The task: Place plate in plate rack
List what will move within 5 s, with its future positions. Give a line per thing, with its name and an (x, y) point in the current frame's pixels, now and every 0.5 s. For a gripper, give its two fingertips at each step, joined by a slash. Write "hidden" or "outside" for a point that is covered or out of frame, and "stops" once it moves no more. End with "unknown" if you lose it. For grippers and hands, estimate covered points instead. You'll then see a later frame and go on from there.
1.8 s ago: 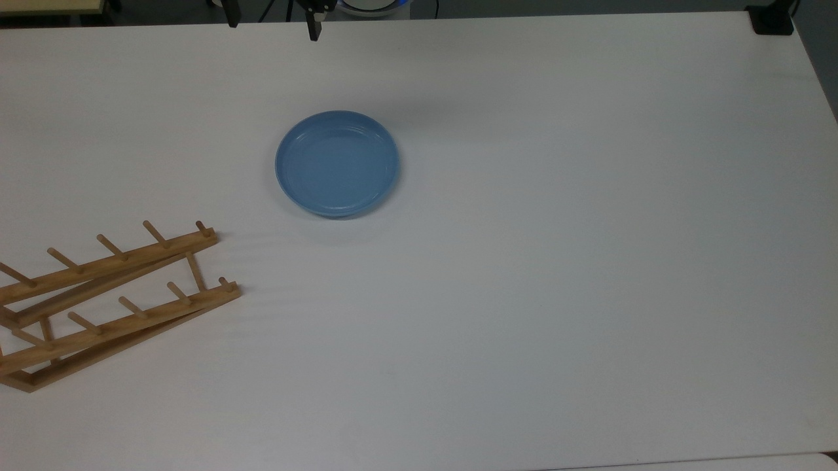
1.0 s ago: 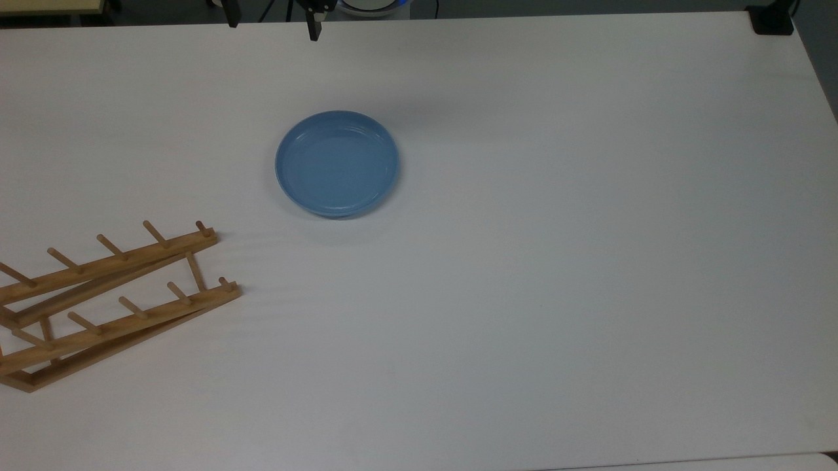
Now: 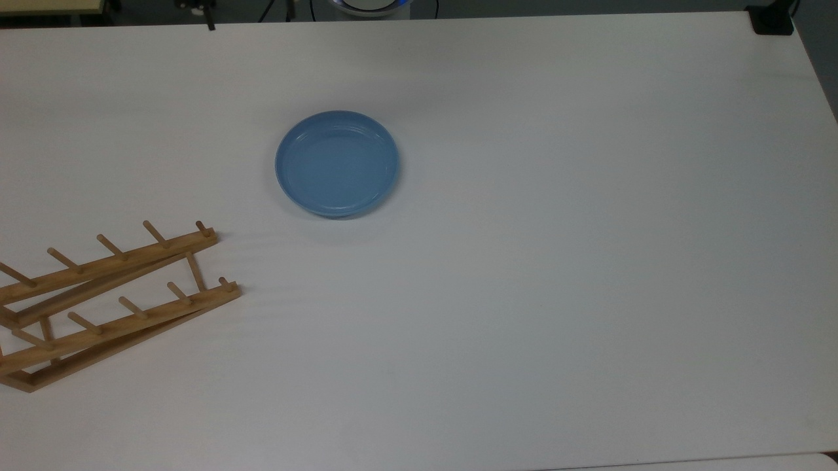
blue plate: (337, 164) (337, 164) (337, 164) (337, 164) (340, 168) (346, 188) (348, 204) (337, 210) (306, 218) (211, 226) (58, 202)
gripper: (214, 28)/(287, 18) (194, 113)/(258, 106) (213, 173)/(271, 171) (235, 185)/(292, 186) (268, 194)/(302, 196) (282, 197)/(293, 198) (281, 197)/(284, 197) (268, 192)/(271, 193) (240, 189)/(244, 189) (135, 177)/(139, 178) outside

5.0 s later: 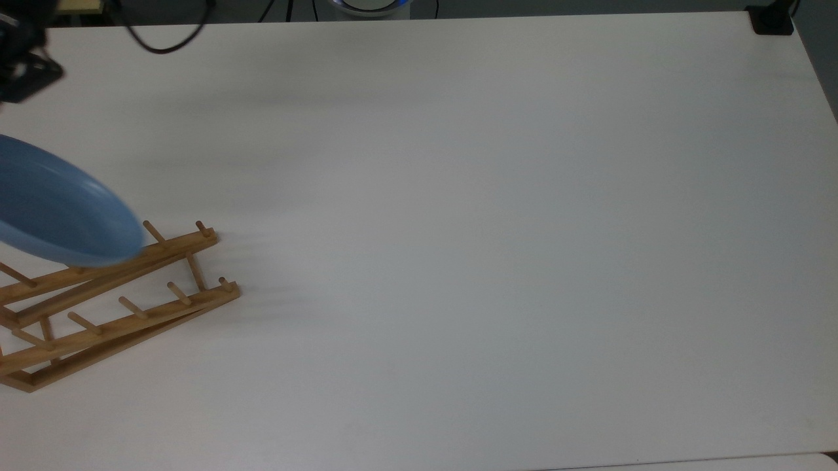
blue plate: (47, 200) (7, 205) hidden hidden (4, 259) (7, 265) (9, 274) (9, 280) (12, 273) (16, 257) (23, 244)

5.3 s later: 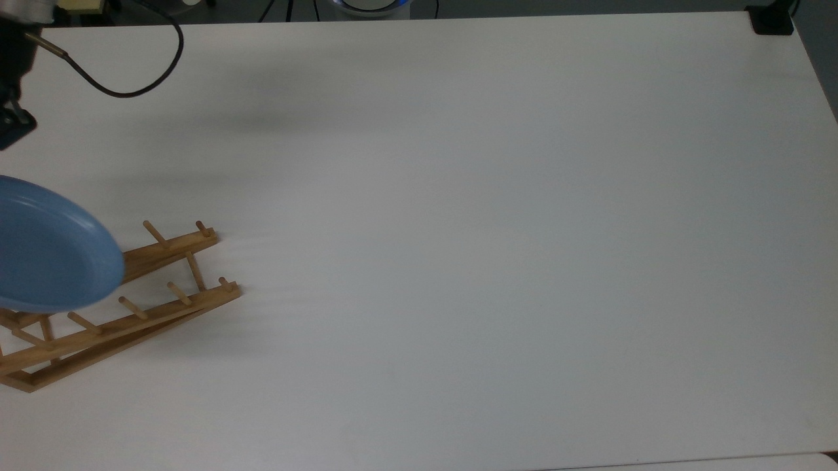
blue plate: (37, 243) (54, 213) (43, 166) (26, 165) (30, 199) (48, 240) (52, 250) (60, 262) (73, 268) (85, 272) (89, 274)
gripper: outside outside outside outside outside outside outside (7, 223)/(11, 225) (1, 221)/(22, 232) outside/(44, 238) outside/(50, 240)

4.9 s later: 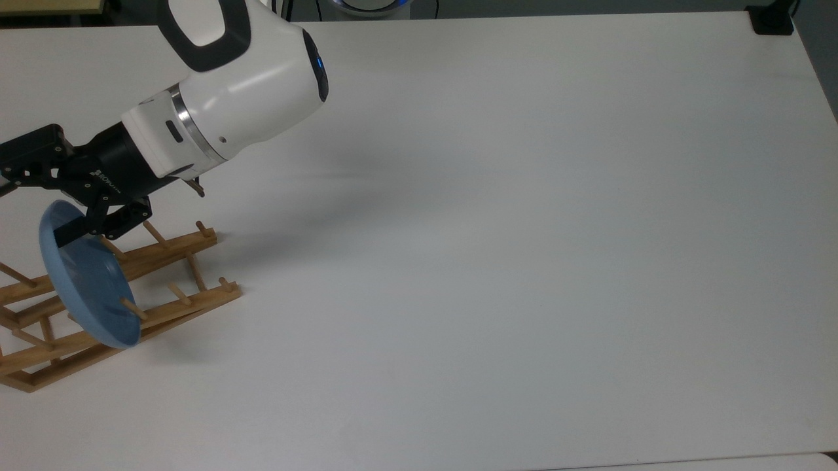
blue plate: (89, 273) (87, 276) (84, 280) (90, 290) (81, 294) (77, 291) (76, 280) (76, 273) stops
gripper: outside/(50, 238) outside/(46, 240) outside/(40, 246) outside/(45, 257) (12, 217)/(72, 266) (59, 234)/(118, 282) (155, 232)/(221, 279) (252, 169)/(312, 215) (313, 70)/(374, 106) (252, 25)/(323, 42) (199, 34)/(276, 42)

